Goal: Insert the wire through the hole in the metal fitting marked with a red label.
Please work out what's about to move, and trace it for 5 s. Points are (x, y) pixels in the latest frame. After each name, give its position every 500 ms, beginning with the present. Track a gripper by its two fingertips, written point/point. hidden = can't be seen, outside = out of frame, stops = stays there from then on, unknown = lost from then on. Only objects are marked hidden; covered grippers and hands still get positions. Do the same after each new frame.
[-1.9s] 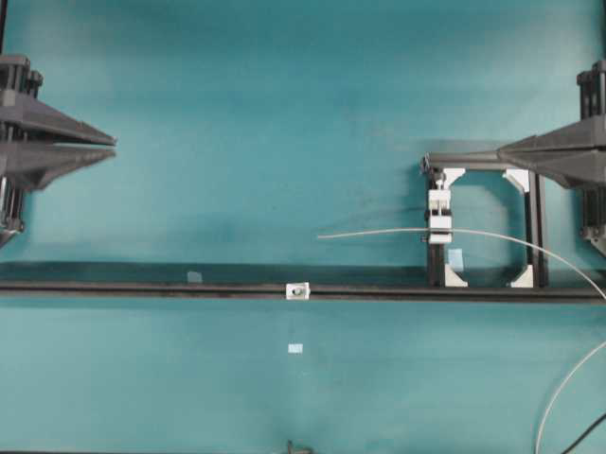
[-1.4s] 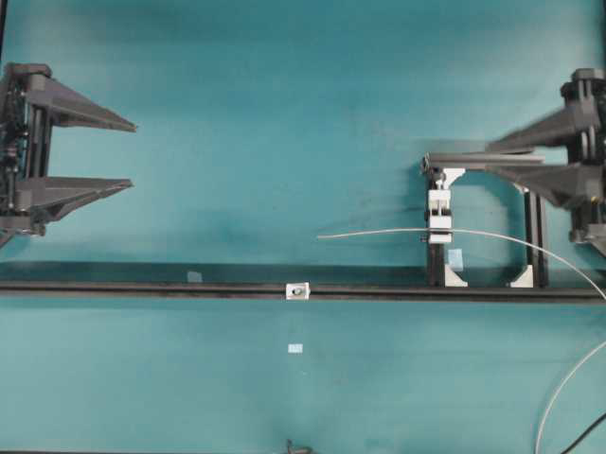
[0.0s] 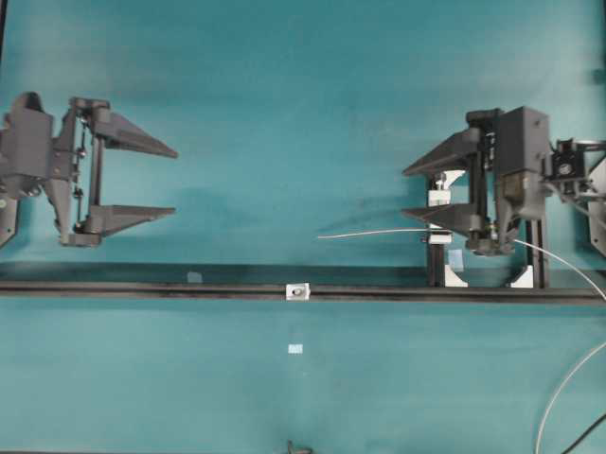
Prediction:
robot's left gripper: (177, 154)/(173, 213) (194, 164)/(191, 219) (196, 163)/(193, 219) (196, 163)/(193, 219) (196, 163)/(193, 219) (196, 163)/(193, 219) (196, 163)/(193, 219) (196, 163)/(193, 219) (196, 163)/(193, 218) (196, 158)/(195, 213) (198, 154)/(197, 210)
robot's right gripper: (412, 213)/(415, 168) (403, 232)/(405, 188) (388, 240)/(390, 197) (382, 242)/(384, 200) (379, 242)/(382, 205) (370, 243)/(373, 207) (371, 239)/(373, 211) (372, 226)/(372, 225) (372, 226)/(372, 225) (371, 220)/(372, 219) (384, 216)/(384, 215)

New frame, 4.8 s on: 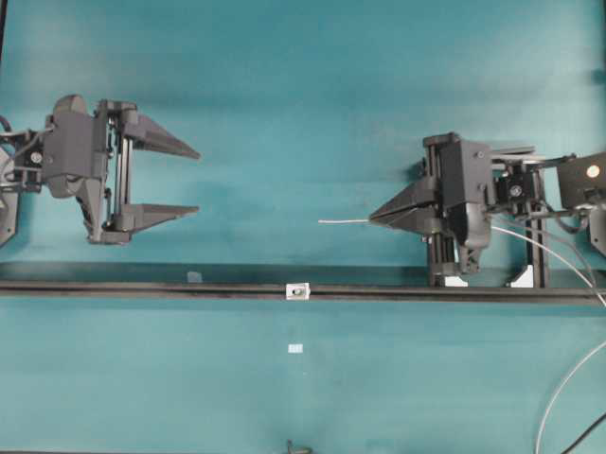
thin white wire: (485, 226) (491, 225) (492, 236) (489, 252) (483, 266) (483, 272) (483, 274) (482, 276) (479, 282) (477, 286) (473, 289)
robot's left gripper: (198, 156)/(196, 212) (198, 155)/(197, 211) (197, 184)/(190, 242) (192, 210)/(181, 267) (191, 230)/(176, 287) (190, 235)/(174, 293) (219, 250)/(206, 305) (239, 257)/(227, 309) (249, 260)/(237, 312) (253, 257)/(242, 307) (254, 256)/(243, 307)
robot's right gripper: (381, 217)/(381, 216) (386, 215)/(386, 213) (395, 237)/(395, 235) (396, 258)/(397, 256) (391, 281)/(391, 279) (393, 285)/(394, 283) (393, 286)/(393, 285) (390, 288)/(390, 286) (382, 292)/(382, 291) (381, 294)/(381, 293) (376, 295)/(376, 294)

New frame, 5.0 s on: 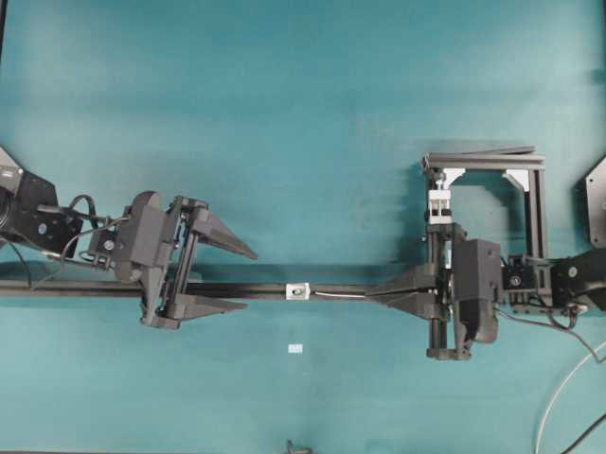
thin white wire: (473, 289) (472, 291) (470, 291) (466, 291) (462, 290) (457, 289) (451, 290) (446, 291) stops
robot's left gripper: (254, 256)/(243, 307) (255, 257)/(244, 308) (256, 258)/(245, 308) (257, 258)/(245, 308) (256, 258)/(246, 308) (259, 261)/(250, 305) (262, 262)/(254, 305) (270, 263)/(262, 306) (276, 271)/(272, 292) (273, 283)/(273, 283) (272, 283)/(272, 283)
robot's right gripper: (376, 295)/(376, 294) (375, 295)/(375, 294) (371, 297)/(371, 295) (367, 292)/(367, 291) (359, 291)/(360, 289) (348, 288)/(349, 286) (338, 288)/(338, 286) (330, 287)/(330, 286) stops

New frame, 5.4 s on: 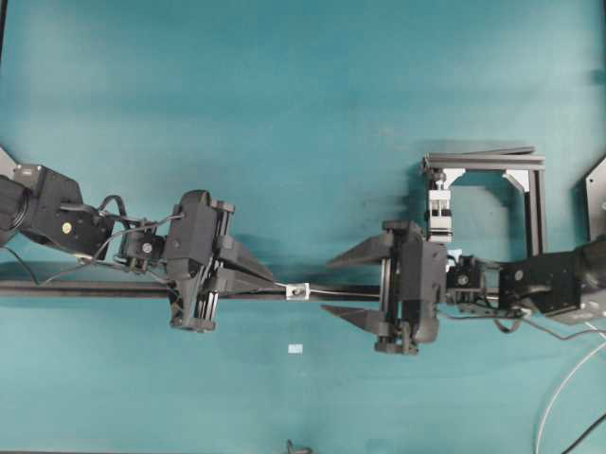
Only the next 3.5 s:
thin white wire: (445, 298) (433, 304) (421, 311) (409, 317) (407, 317) (409, 310) stops
robot's left gripper: (272, 283)/(272, 283) (247, 276)/(247, 276) (212, 268)/(212, 268) (185, 264)/(185, 264) (182, 265)/(182, 265) (185, 248)/(180, 284) (190, 222)/(184, 281) (195, 202)/(190, 263)
robot's right gripper: (328, 312)/(335, 259) (343, 309)/(350, 256) (345, 308)/(352, 255) (346, 307)/(353, 254) (346, 307)/(353, 255) (346, 307)/(353, 255) (360, 300)/(367, 246) (368, 278)/(376, 225)

